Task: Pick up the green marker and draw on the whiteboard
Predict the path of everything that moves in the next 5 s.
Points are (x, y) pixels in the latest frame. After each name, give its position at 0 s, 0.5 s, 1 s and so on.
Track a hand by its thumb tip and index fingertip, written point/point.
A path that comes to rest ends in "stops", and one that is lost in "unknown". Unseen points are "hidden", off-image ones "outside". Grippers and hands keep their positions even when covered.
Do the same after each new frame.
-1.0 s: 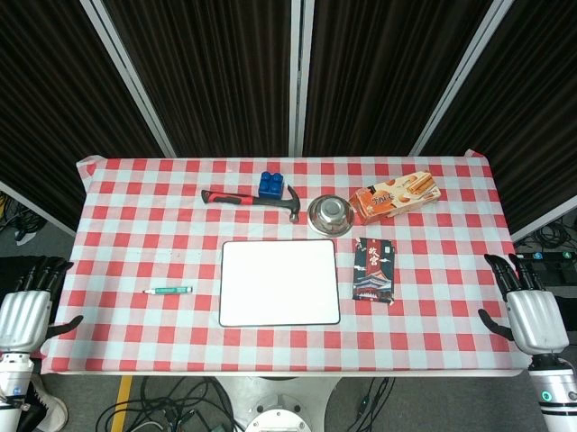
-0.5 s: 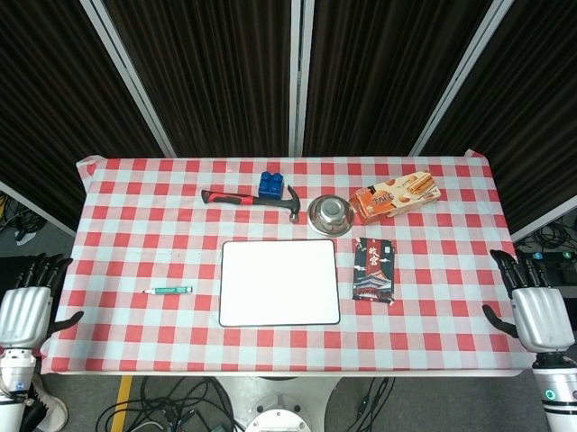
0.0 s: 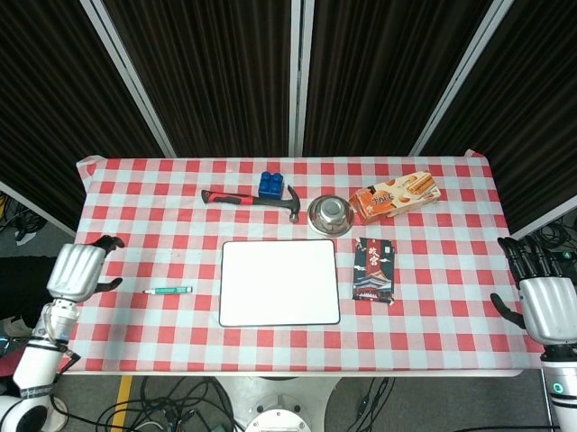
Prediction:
green marker: (168, 291) (168, 291) (168, 291) (168, 291) (168, 290) (180, 283) (215, 269) (252, 274) (250, 279) (260, 281) (275, 276)
left robot hand: (121, 280)/(123, 246) (173, 290)/(178, 258) (184, 297)/(194, 272) (181, 295)/(188, 281) (181, 293)/(186, 283) (192, 286)/(197, 276) (225, 270)/(227, 258) (262, 278)/(265, 266) (260, 281)/(264, 271) (270, 284)/(274, 273) (284, 281)/(287, 270)
right robot hand: (492, 294)/(499, 239) (495, 297)/(501, 241) (493, 300)/(501, 243) (494, 300)/(501, 244) (495, 302)/(502, 246) (495, 302)/(502, 246) (493, 302)/(500, 246) (495, 304)/(502, 247) (491, 303)/(497, 247) (496, 304)/(504, 248) (505, 305)/(515, 248)

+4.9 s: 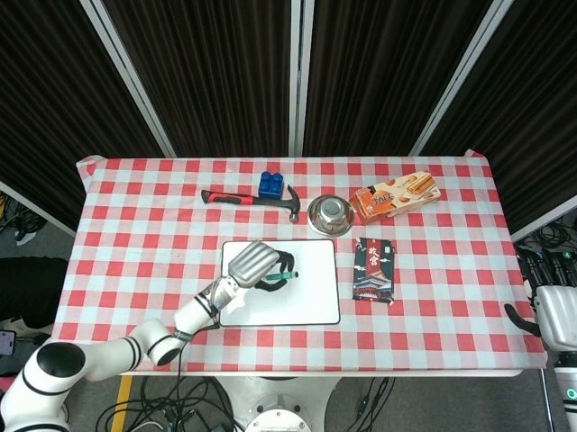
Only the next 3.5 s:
green marker: (277, 276) (261, 277) (258, 294) (262, 284) (268, 287) (261, 280) (206, 264) (187, 260)
left robot hand: (286, 281)/(289, 270) (270, 280)/(273, 269) (267, 297)/(270, 286) (271, 288)/(274, 277) (277, 290)/(279, 280) (270, 284)/(274, 273) (214, 269)/(223, 256) (186, 266)/(199, 232)
right robot hand: (506, 305)/(516, 248) (500, 304)/(509, 248) (501, 303)/(510, 248) (500, 304)/(508, 247) (501, 305)/(510, 249) (504, 304)/(514, 249) (494, 303)/(502, 248) (499, 307)/(509, 251)

